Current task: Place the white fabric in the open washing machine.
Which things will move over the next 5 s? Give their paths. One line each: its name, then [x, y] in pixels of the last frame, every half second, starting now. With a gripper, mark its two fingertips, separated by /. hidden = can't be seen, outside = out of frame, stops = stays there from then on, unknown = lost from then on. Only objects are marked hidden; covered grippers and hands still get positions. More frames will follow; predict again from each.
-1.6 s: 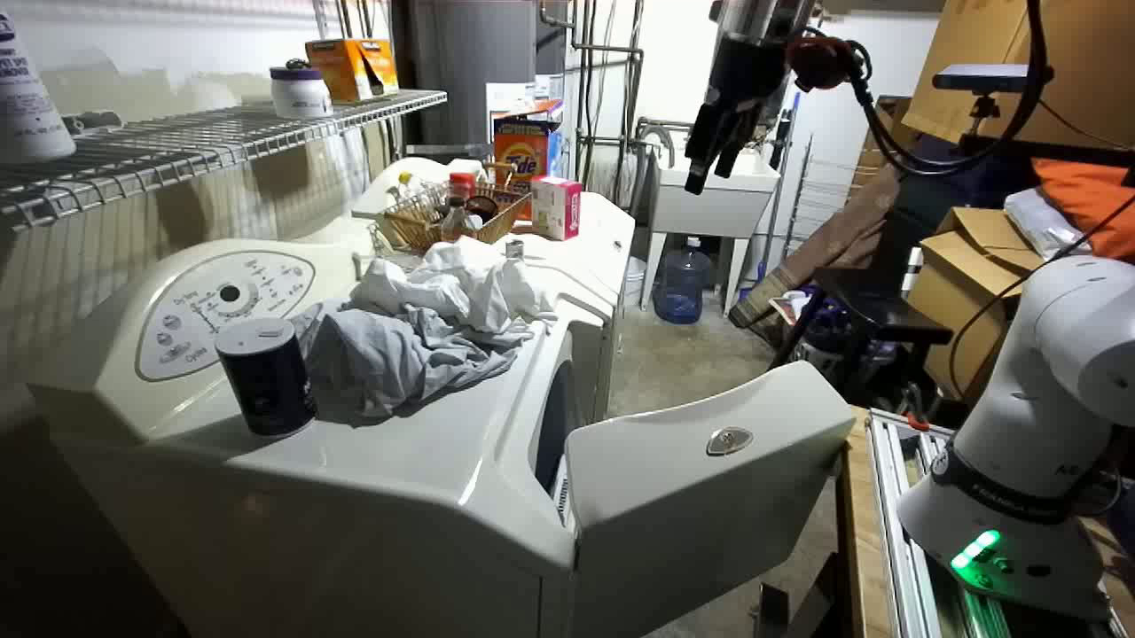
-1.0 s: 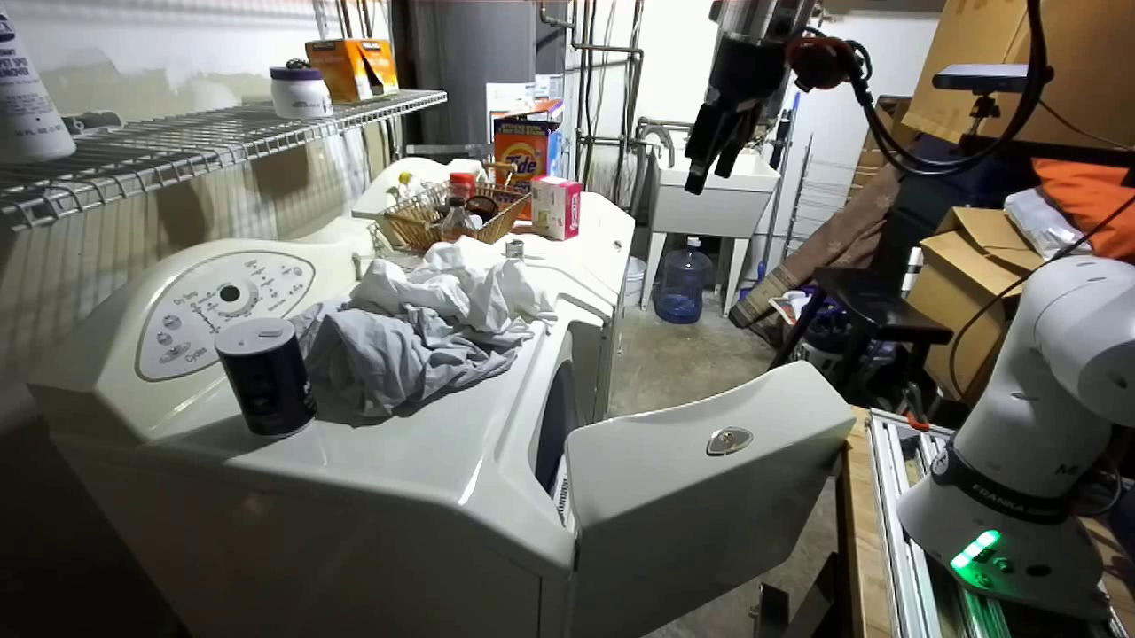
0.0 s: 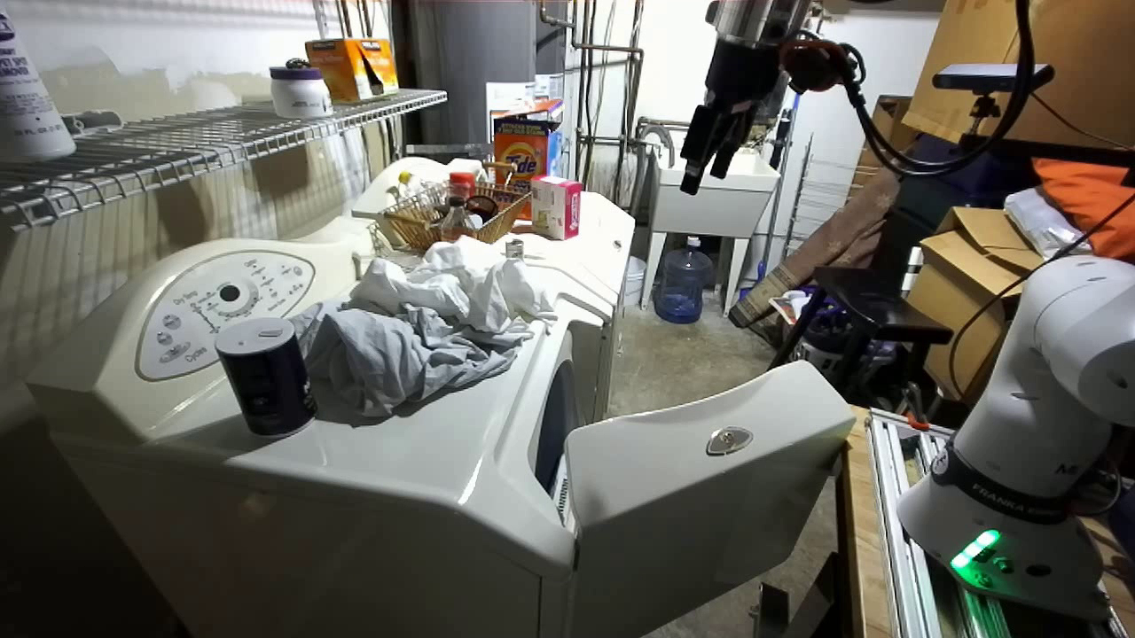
gripper: [717, 175]/[689, 190] [654, 195]/[626, 211] [586, 228]/[557, 245] [546, 237]/[519, 255] [540, 237]/[512, 255] [529, 249]/[504, 270] [507, 270]/[488, 295] [487, 282]/[476, 310] [486, 296]/[480, 322] [498, 311]/[495, 323] [503, 310]/[502, 312]

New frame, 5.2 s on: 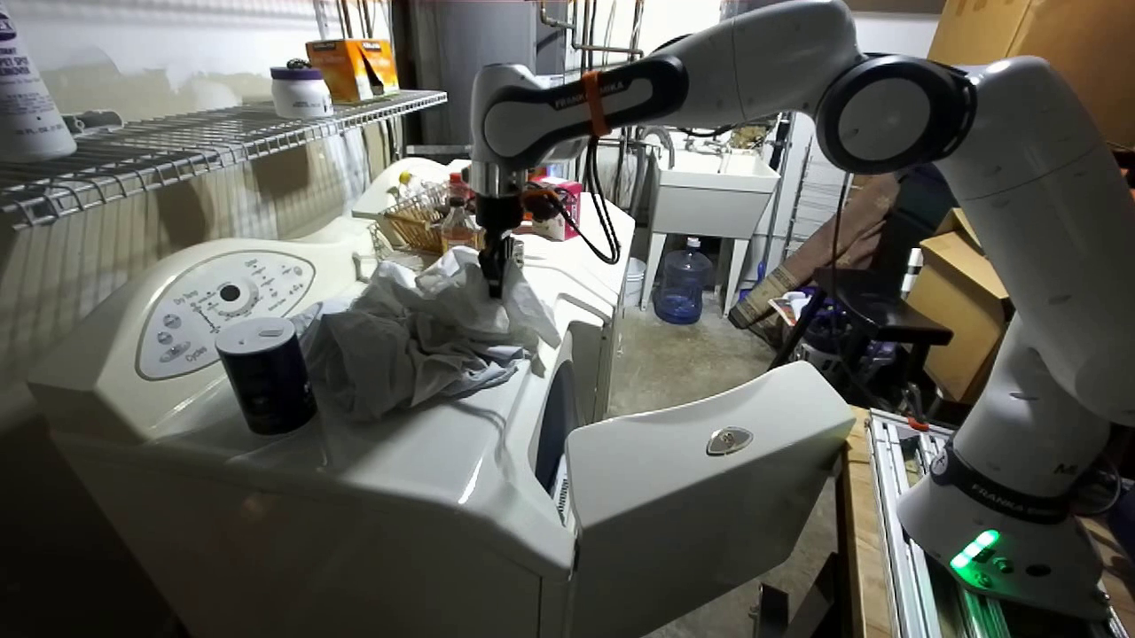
white fabric: [470, 296] [486, 279] [520, 271] [521, 281] [523, 291] [504, 305] [490, 306] stops
gripper: [501, 294]/[499, 296] [524, 261]/[522, 262] [576, 229]/[574, 229] [622, 210]/[620, 209] [568, 247]/[565, 247] [528, 277]/[525, 278] [502, 276]/[493, 281] [493, 284]/[474, 304] [496, 297]/[481, 325] [502, 306]/[495, 336] [504, 309]/[502, 341]

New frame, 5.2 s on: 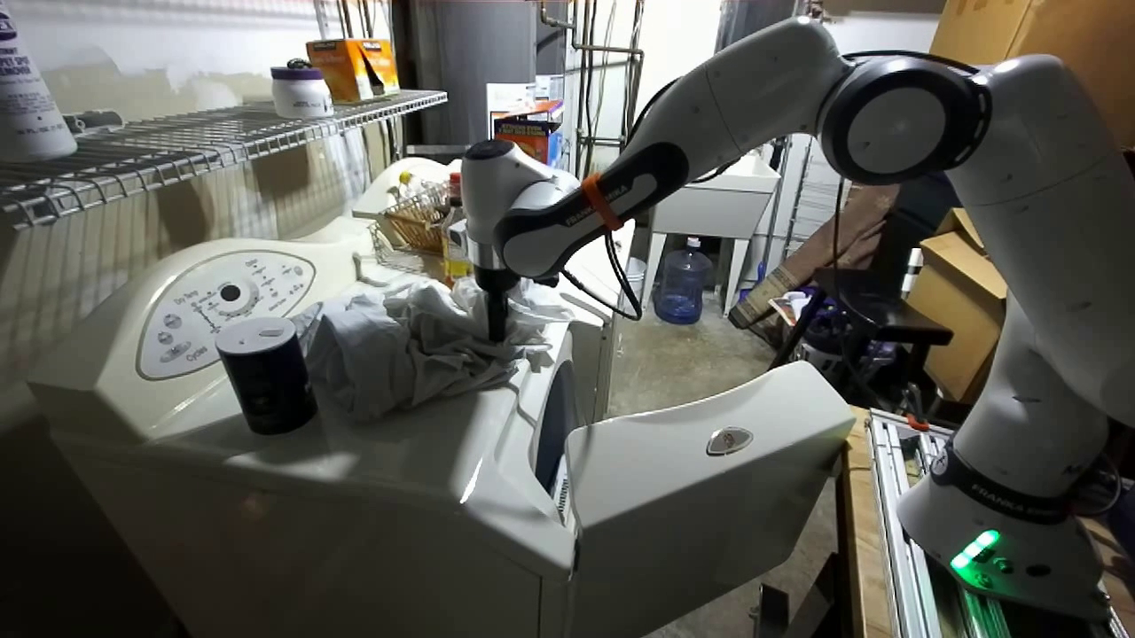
white fabric: [488, 314] [488, 312] [485, 309] [480, 301] [506, 275] [563, 282] [599, 308] [636, 335] [634, 358] [626, 413] [613, 444]
gripper: [503, 309]/[501, 341] [504, 308]/[502, 331] [509, 314]/[507, 321] [512, 314]/[512, 314] [519, 283]/[519, 283] [578, 285]/[578, 285] [645, 318]/[645, 318] [654, 338]/[654, 338] [646, 354]/[646, 354] [654, 418]/[654, 418] [644, 433]/[644, 433]

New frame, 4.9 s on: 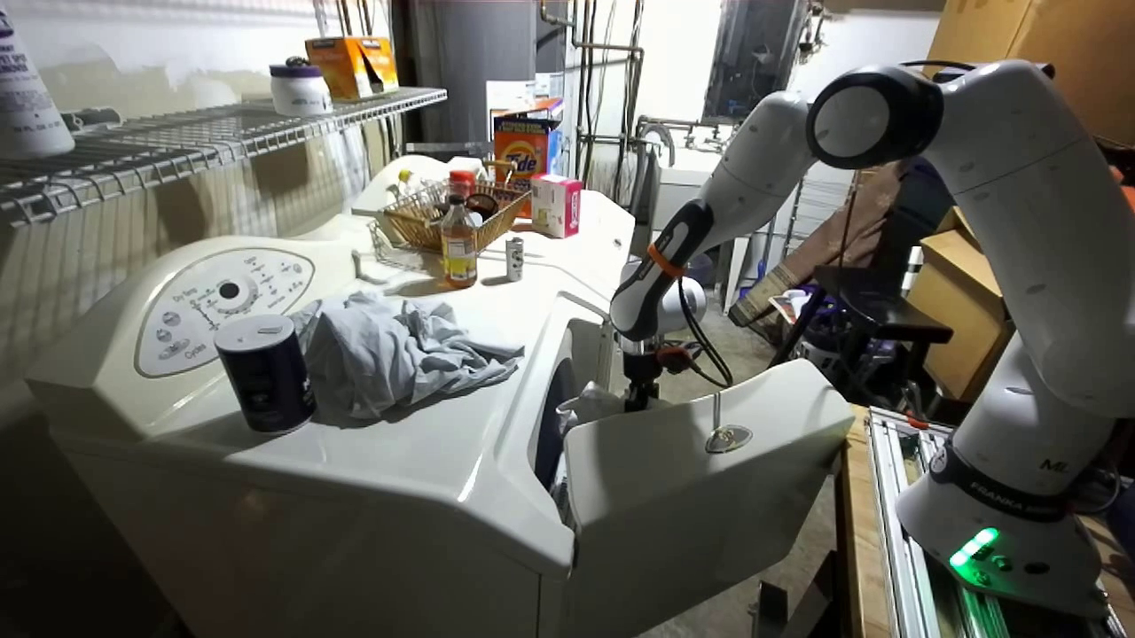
white fabric: [614, 443] [610, 446] [582, 457] [560, 459] [551, 463] [550, 465] [548, 472] stops
gripper: [646, 434]/[646, 434] [643, 434]/[643, 434] [610, 457]/[610, 457] [574, 462]/[574, 462] [557, 458]/[557, 458] [556, 466]/[556, 466] [528, 470]/[528, 470] [527, 484]/[527, 484] stops

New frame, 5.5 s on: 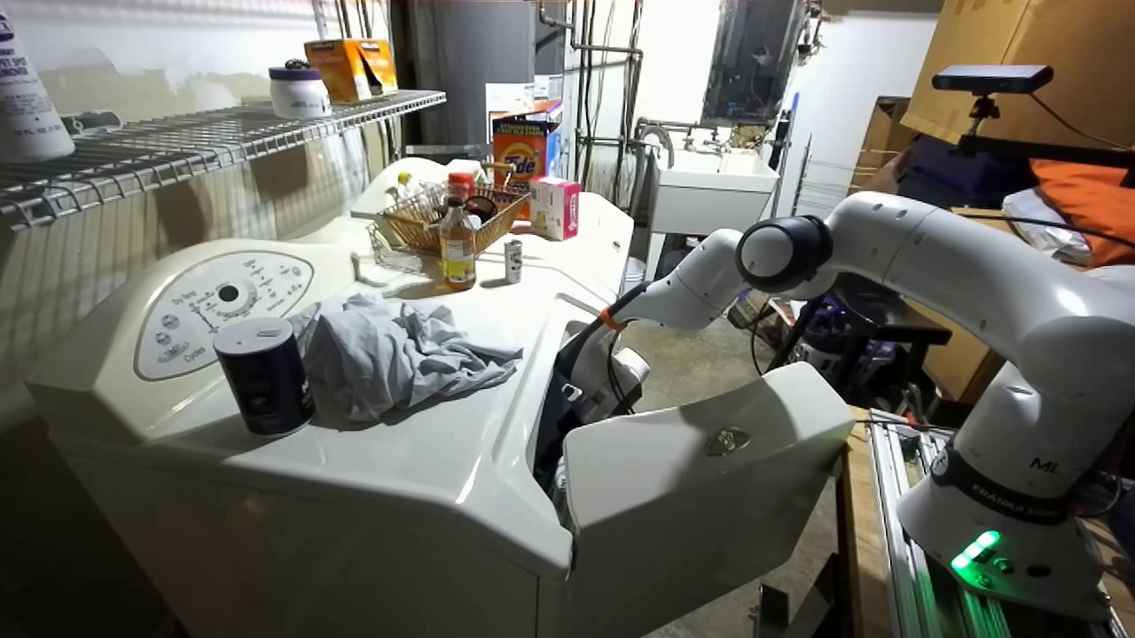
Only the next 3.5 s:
gripper: [541, 468]/[534, 480] [560, 452]/[551, 466] [566, 469]/[558, 482] [579, 469]/[572, 483] [617, 451]/[610, 467] [623, 393]/[619, 412] [624, 329]/[614, 343] [629, 257]/[608, 266]

